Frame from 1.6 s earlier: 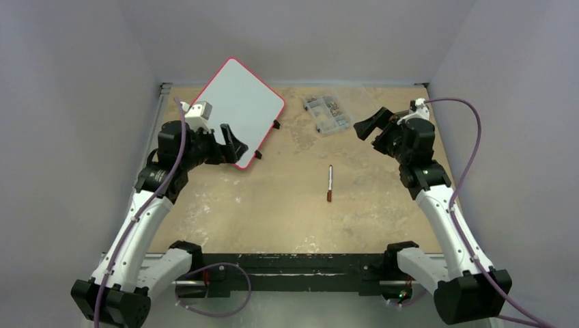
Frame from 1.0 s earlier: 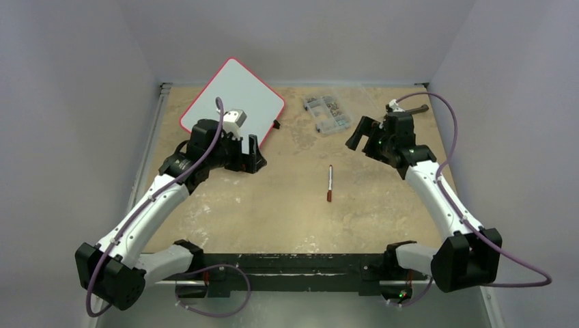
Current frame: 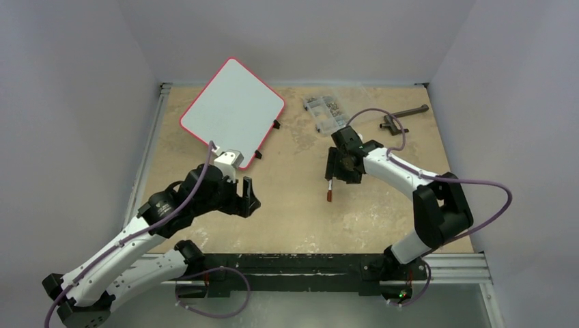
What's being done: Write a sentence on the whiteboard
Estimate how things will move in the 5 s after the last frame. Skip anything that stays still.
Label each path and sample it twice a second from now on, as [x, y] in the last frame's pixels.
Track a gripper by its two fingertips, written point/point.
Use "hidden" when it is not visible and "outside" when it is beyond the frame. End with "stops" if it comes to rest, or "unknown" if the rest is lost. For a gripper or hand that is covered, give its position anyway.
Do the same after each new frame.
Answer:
white marker pen: [330, 180] [330, 180] [330, 179] [326, 176] [321, 172] [320, 167] [318, 167] [318, 168] [321, 168] [315, 166] [308, 163]
red marker cap: [329, 196] [328, 195] [327, 195] [320, 190] [312, 184] [310, 180] [308, 180] [308, 181] [308, 181] [300, 178] [289, 174]
robot's left gripper: [239, 196]/[259, 203] [240, 199]/[260, 207] [248, 193]/[271, 203] [261, 186]/[282, 194] [273, 176]/[292, 183] [285, 170]/[300, 177] [303, 168]/[313, 173] [316, 170]/[319, 172] [319, 173]/[320, 173] [315, 173]/[316, 173] [306, 167]/[307, 167]
robot's right gripper: [329, 178]/[346, 181] [327, 177]/[335, 179] [330, 175]/[331, 176] [324, 171]/[325, 171] [323, 165]/[324, 166] [323, 161]/[324, 162] [321, 161]/[321, 162] [321, 160]/[321, 161] [324, 162]/[325, 164] [315, 161]/[330, 171] [314, 161]/[330, 163]

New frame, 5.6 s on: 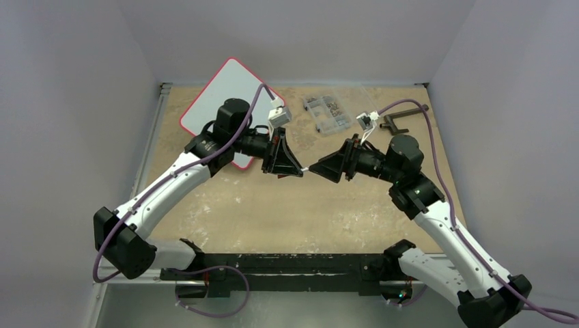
white marker pen: [304, 169] [306, 165] [309, 165] [310, 165] [312, 165] stops
robot's left gripper: [303, 171]/[303, 172] [305, 167]/[305, 168] [310, 168]/[310, 169] [309, 169]/[309, 171] [308, 158]/[309, 175] [300, 157]/[302, 173] [304, 167]/[304, 168] [305, 165]/[305, 167] [304, 166]/[304, 167] [304, 163]/[304, 169] [301, 168]/[301, 170]

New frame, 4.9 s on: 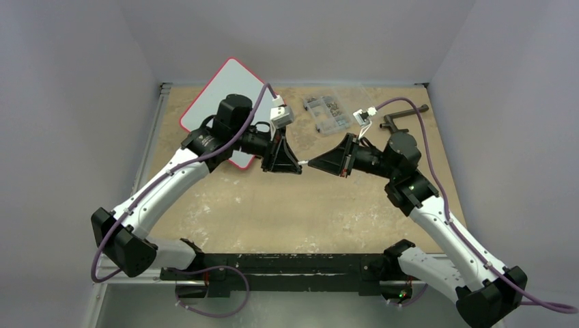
red-framed whiteboard: [235, 113] [235, 113] [235, 113] [235, 113] [235, 113] [235, 113] [235, 113] [235, 113] [235, 113] [237, 114] [247, 122]
white marker pen: [313, 163] [322, 158] [337, 159] [352, 163] [363, 166] [365, 169] [365, 169] [363, 169] [360, 168] stops
robot's left gripper: [301, 167]/[302, 169] [287, 174]/[287, 176] [297, 188]/[298, 189] [304, 193]/[305, 194] [290, 182]/[308, 189] [239, 114]/[263, 115] [208, 84]/[229, 80] [204, 78]/[219, 72] [209, 81]/[219, 77] [220, 82]/[221, 81] [234, 85]/[234, 85]
robot's right gripper: [309, 162]/[310, 162] [318, 158]/[319, 157] [347, 156]/[349, 156] [353, 163]/[354, 163] [355, 164]/[357, 164] [358, 166]/[360, 167] [358, 167]/[360, 167] [350, 167]/[352, 167] stops

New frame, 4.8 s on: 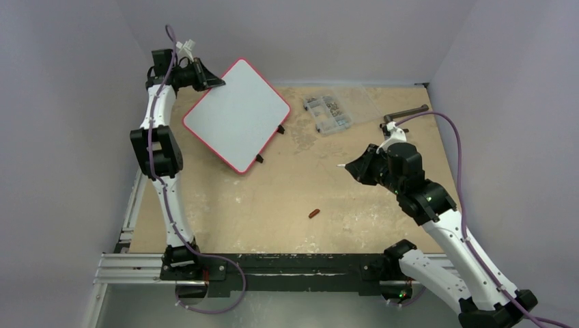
red-framed whiteboard: [239, 116] [259, 130] [265, 140] [270, 150] [272, 154] stops
white marker pen: [357, 167] [360, 169] [363, 173] [365, 177] [363, 179] [360, 177] [354, 173] [335, 167] [288, 166] [256, 149] [249, 147]
robot's left gripper: [225, 83]/[225, 82] [253, 94]/[253, 94] [269, 114]/[270, 114] [258, 114]/[269, 114] [237, 118]/[244, 118] [237, 123]/[242, 121] [245, 126]/[248, 126] [249, 128]/[249, 127] stops
robot's right gripper: [348, 165]/[350, 166] [352, 167]/[354, 168] [357, 172]/[359, 172] [359, 177]/[361, 177] [356, 177]/[357, 177] [353, 175]/[355, 175] [348, 174]/[349, 174] [329, 165]/[331, 165] [281, 165]/[282, 165] [244, 149]/[246, 148] [241, 149]/[243, 148]

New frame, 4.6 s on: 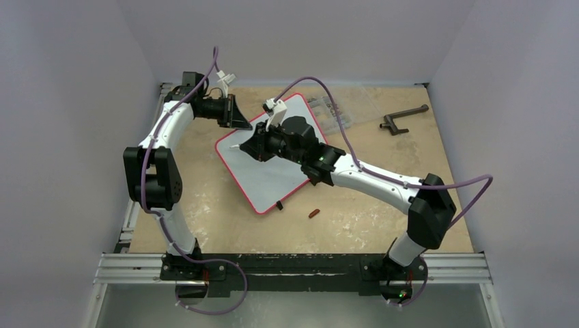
white marker pen: [251, 145] [249, 147] [247, 149] [251, 156] [252, 157] [247, 150] [253, 155] [257, 156] [254, 144] [258, 151] [261, 152]
robot's right gripper: [242, 146]/[244, 145] [241, 151]/[243, 150] [239, 148]/[241, 147] [243, 155]/[245, 155] [244, 158]/[246, 157] [237, 148]/[239, 147] [247, 155]/[249, 154] [249, 156]/[251, 155] [246, 142]/[248, 142] [251, 151]/[253, 150] [254, 154]/[256, 153]

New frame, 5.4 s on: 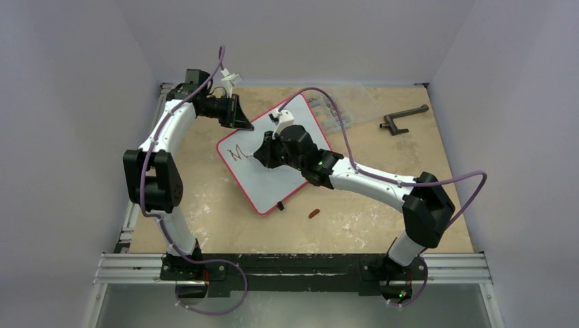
white marker pen: [263, 153] [264, 136] [263, 139] [268, 151] [270, 143] [266, 135] [266, 138] [275, 139] [288, 133] [284, 135] [279, 136]
robot's right gripper: [256, 153]/[258, 153] [256, 136]/[258, 135] [255, 139]/[257, 139] [261, 152]/[263, 152] [264, 144]/[266, 144] [257, 135]/[259, 135] [255, 139]/[257, 138] [269, 137]/[271, 136] [279, 135]/[281, 135] [277, 134]/[279, 134] [274, 137]/[275, 136]

